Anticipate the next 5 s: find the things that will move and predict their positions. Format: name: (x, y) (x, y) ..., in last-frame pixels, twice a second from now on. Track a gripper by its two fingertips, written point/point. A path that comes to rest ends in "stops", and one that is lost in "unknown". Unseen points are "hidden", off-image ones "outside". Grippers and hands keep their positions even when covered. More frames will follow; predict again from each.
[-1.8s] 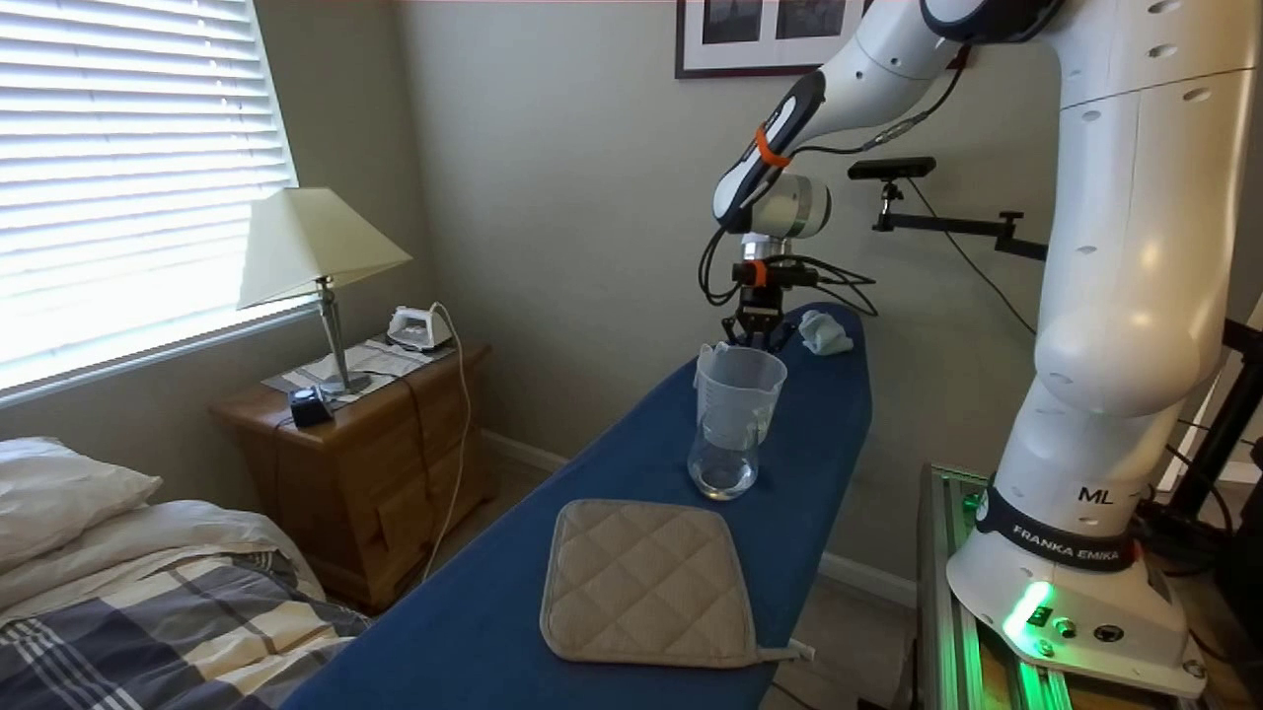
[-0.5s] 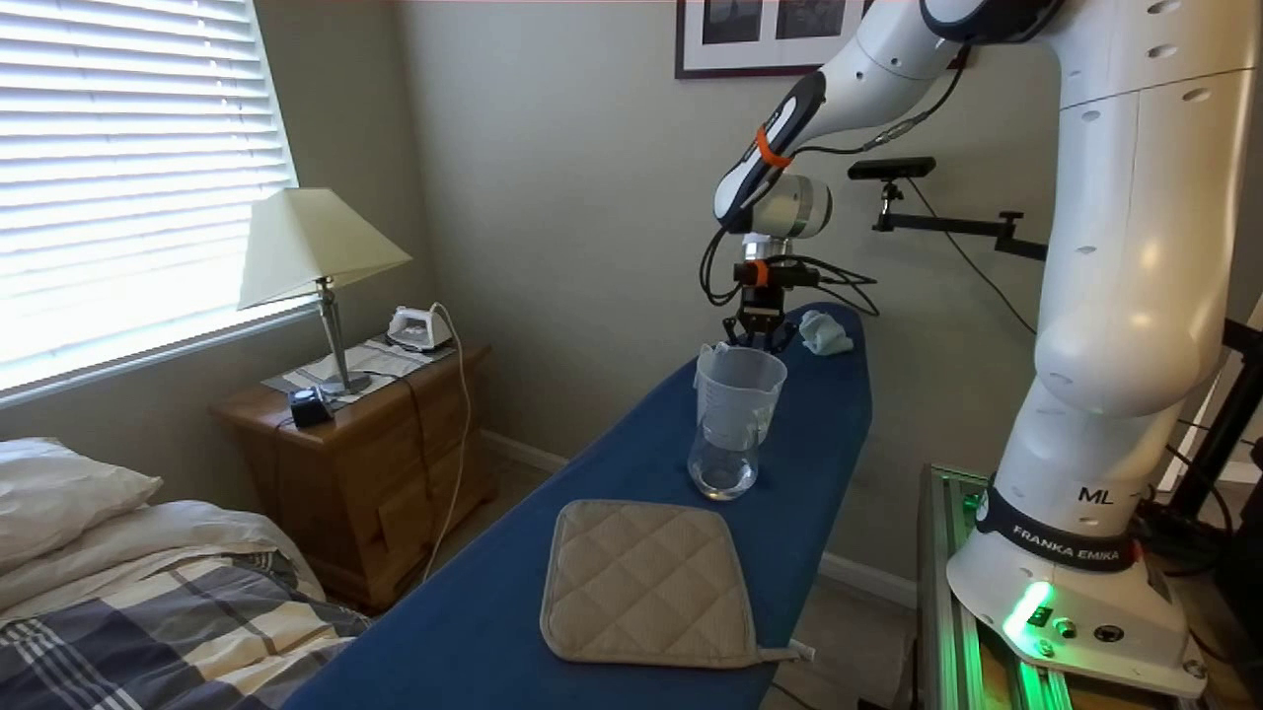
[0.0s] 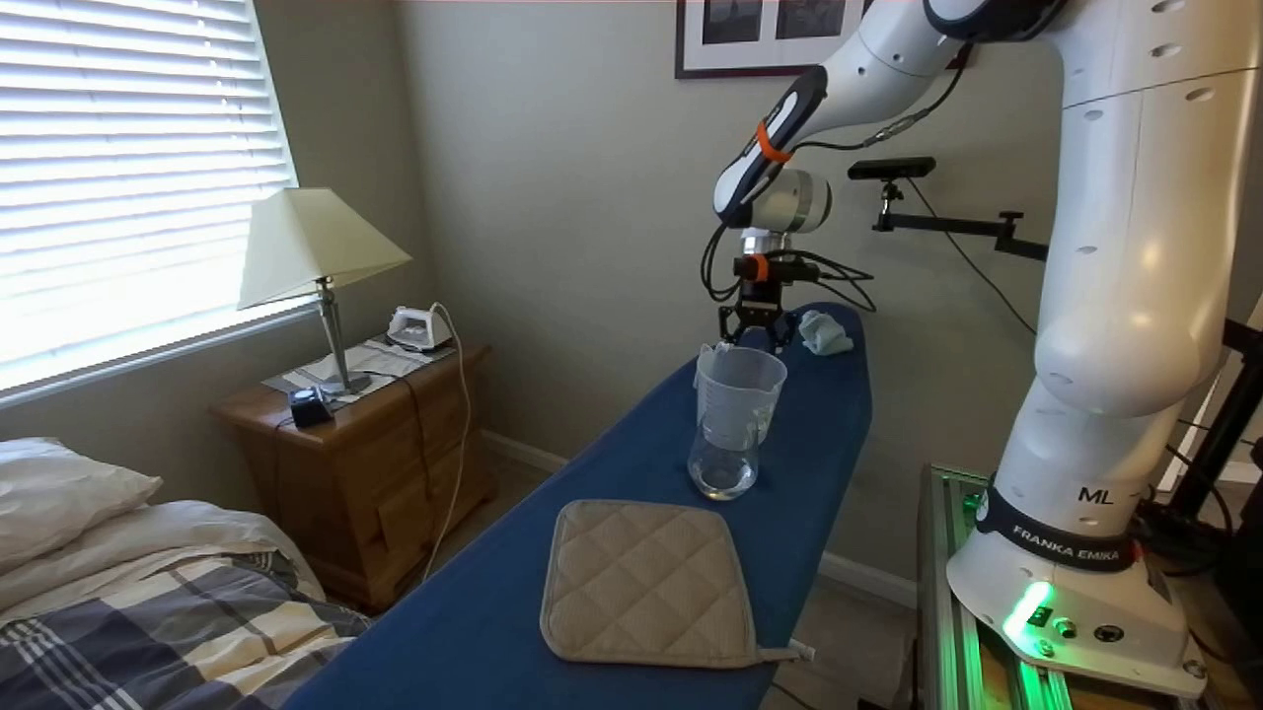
metal spoon: hidden hidden hidden hidden hidden hidden hidden hidden (730, 341) (712, 322) (701, 304)
gripper: (771, 366)/(739, 364) (774, 353)/(732, 351) (770, 365)/(747, 365) (767, 368)/(754, 368) (764, 368)/(757, 368) (762, 368)/(759, 368) (760, 365)/(756, 365) (751, 356)/(748, 356) (732, 341)/(729, 340) (711, 317)/(707, 317) (702, 302)/(698, 301)

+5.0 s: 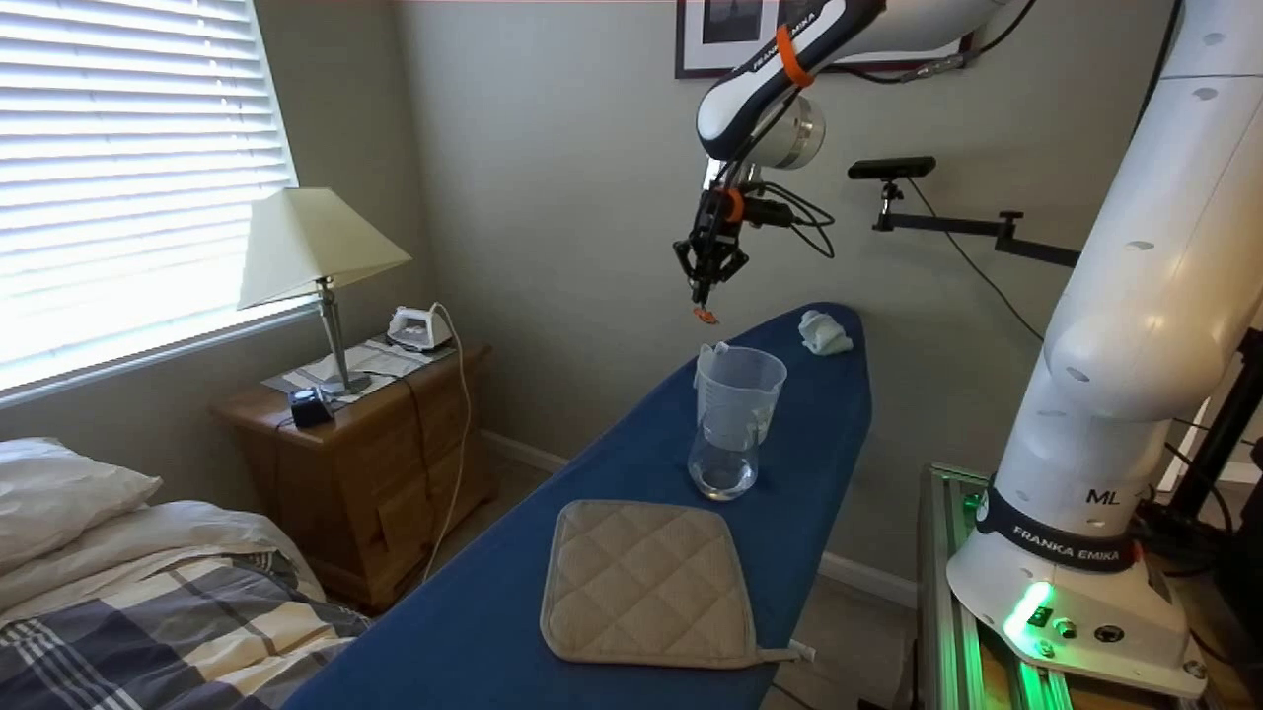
metal spoon: (701, 304) (713, 312) (728, 312) (727, 315) (721, 313) (714, 311) (707, 308) (707, 295) (733, 303) (767, 326) (783, 343)
small orange piece: (707, 316) (721, 324) (738, 327) (736, 327) hidden hidden hidden hidden hidden hidden hidden
gripper: (702, 302)/(698, 301) (715, 311)/(711, 310) (728, 317)/(724, 317) (726, 318)/(722, 317) (713, 315)/(711, 313) (708, 314)/(706, 313) (706, 312)/(704, 311) (693, 284)/(690, 282) (727, 292)/(723, 291) (780, 325)/(776, 325) (793, 346)/(790, 346)

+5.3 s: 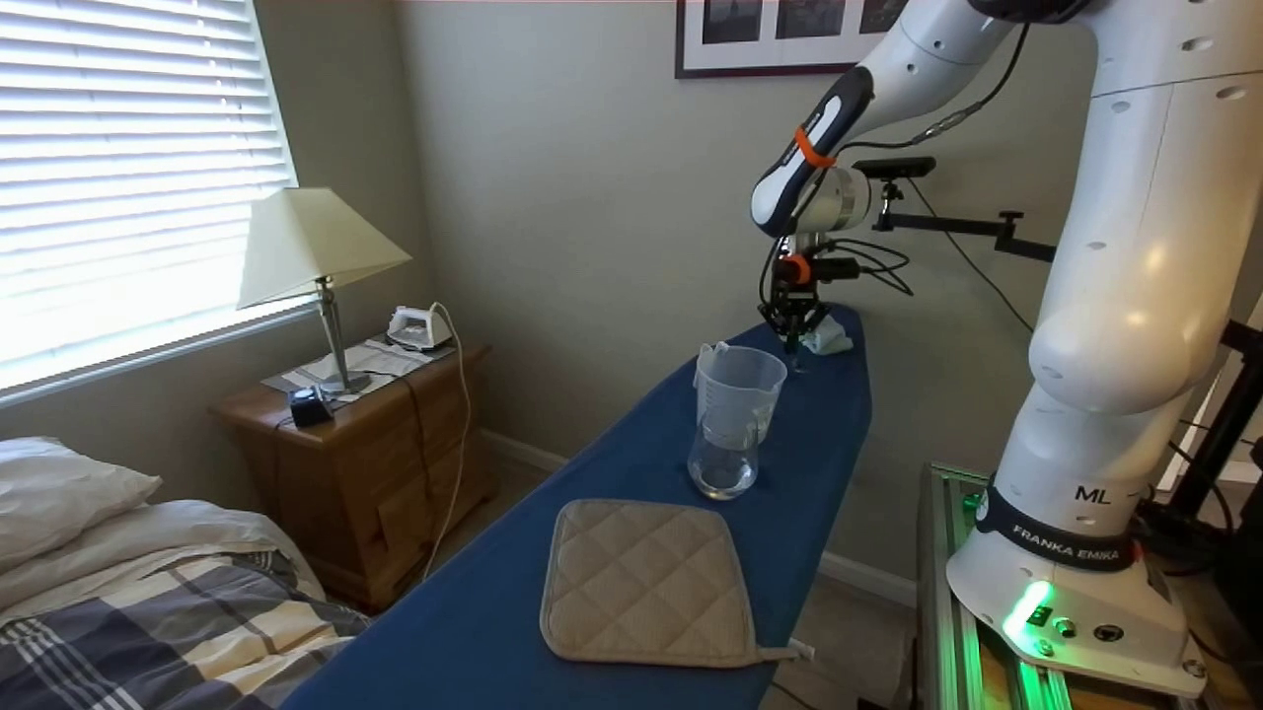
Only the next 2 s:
gripper: (794, 352)/(790, 352) (795, 361)/(788, 361) (800, 355)/(769, 357) (783, 317)/(739, 319) (777, 281)/(731, 281)

